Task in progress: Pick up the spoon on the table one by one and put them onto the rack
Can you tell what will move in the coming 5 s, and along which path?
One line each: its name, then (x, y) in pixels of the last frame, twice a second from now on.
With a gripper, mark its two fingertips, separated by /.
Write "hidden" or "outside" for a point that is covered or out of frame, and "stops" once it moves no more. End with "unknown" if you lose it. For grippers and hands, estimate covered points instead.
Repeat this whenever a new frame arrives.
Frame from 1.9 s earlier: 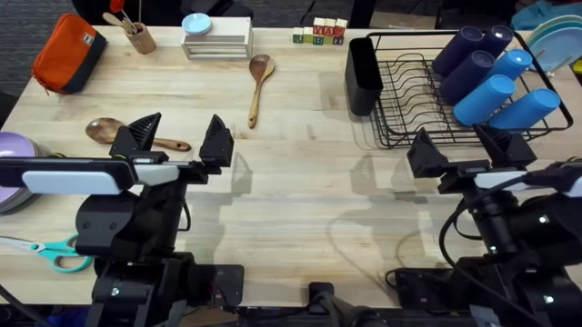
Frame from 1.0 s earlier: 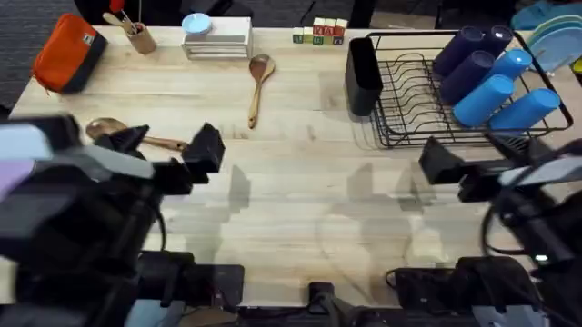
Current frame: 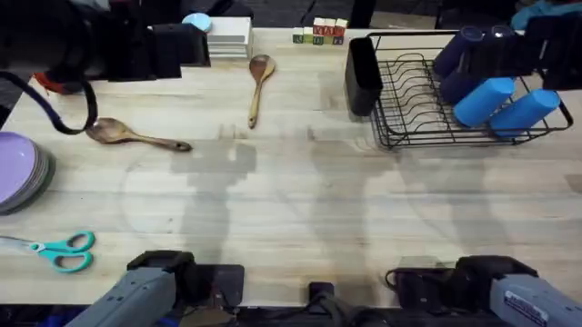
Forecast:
wooden spoon: (135, 135) (135, 135) (135, 135) (135, 135) (135, 135) (135, 135) (135, 135) (134, 131) (134, 123) (134, 115) (200, 79)
robot's left gripper: (125, 61)/(189, 57) (101, 81)/(162, 58) (87, 126)/(130, 89) (91, 130)/(125, 94) (118, 145)/(145, 115) (125, 141)/(149, 112) (120, 141)/(142, 111) (136, 132)/(139, 128) (136, 132)/(136, 132) (134, 117)/(134, 117) (168, 42)/(168, 42)

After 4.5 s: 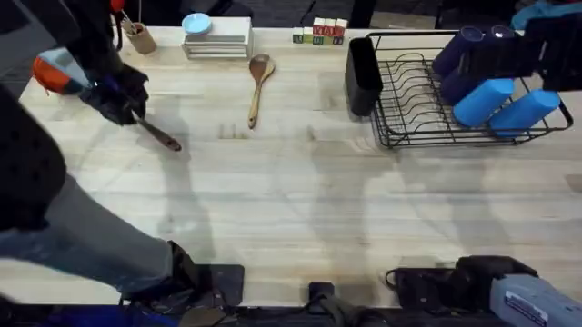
wooden spoon: (134, 115) (200, 79) (266, 43) (332, 7) (359, 5) (372, 8) (374, 18) (369, 31) (370, 37) stops
robot's left gripper: (134, 117)/(134, 117) (168, 42)/(168, 42) outside outside outside outside (374, 21)/(374, 21) (362, 34)/(370, 33) (347, 31)/(386, 28) (293, 24)/(335, 24) (238, 54)/(280, 63)

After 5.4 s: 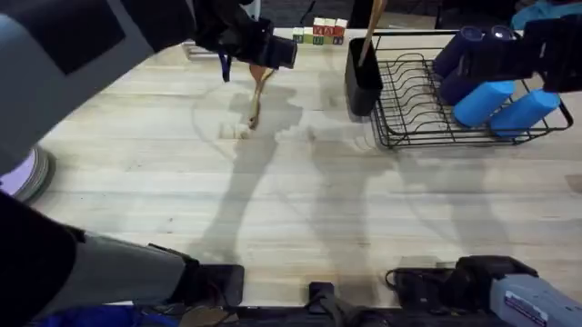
two-tone wooden spoon: (259, 88) (259, 88) (259, 88) (259, 88) (260, 88) (261, 78) (261, 66) (283, 43) (334, 17) (369, 15) (382, 18)
robot's left gripper: (235, 49)/(277, 59) (235, 66)/(273, 73) (242, 83)/(275, 91) (244, 86)/(275, 92) (259, 90)/(270, 92) (264, 90)/(265, 90) (260, 91)/(260, 91) (274, 39)/(274, 39) outside outside outside

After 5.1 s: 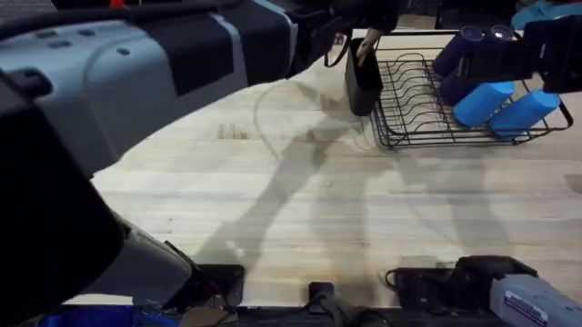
two-tone wooden spoon: (383, 18) (380, 22) (358, 20) (351, 30) (374, 24) (388, 26) (394, 34) (393, 39) (386, 42) (380, 45) (378, 45)
robot's left gripper: outside (399, 6)/(399, 6) (370, 6)/(371, 6) (353, 25)/(353, 25) outside (416, 6)/(416, 6) (407, 21)/(407, 22) (392, 52)/(392, 52) (380, 60)/(384, 62) (370, 51)/(402, 60) (320, 38)/(363, 42)

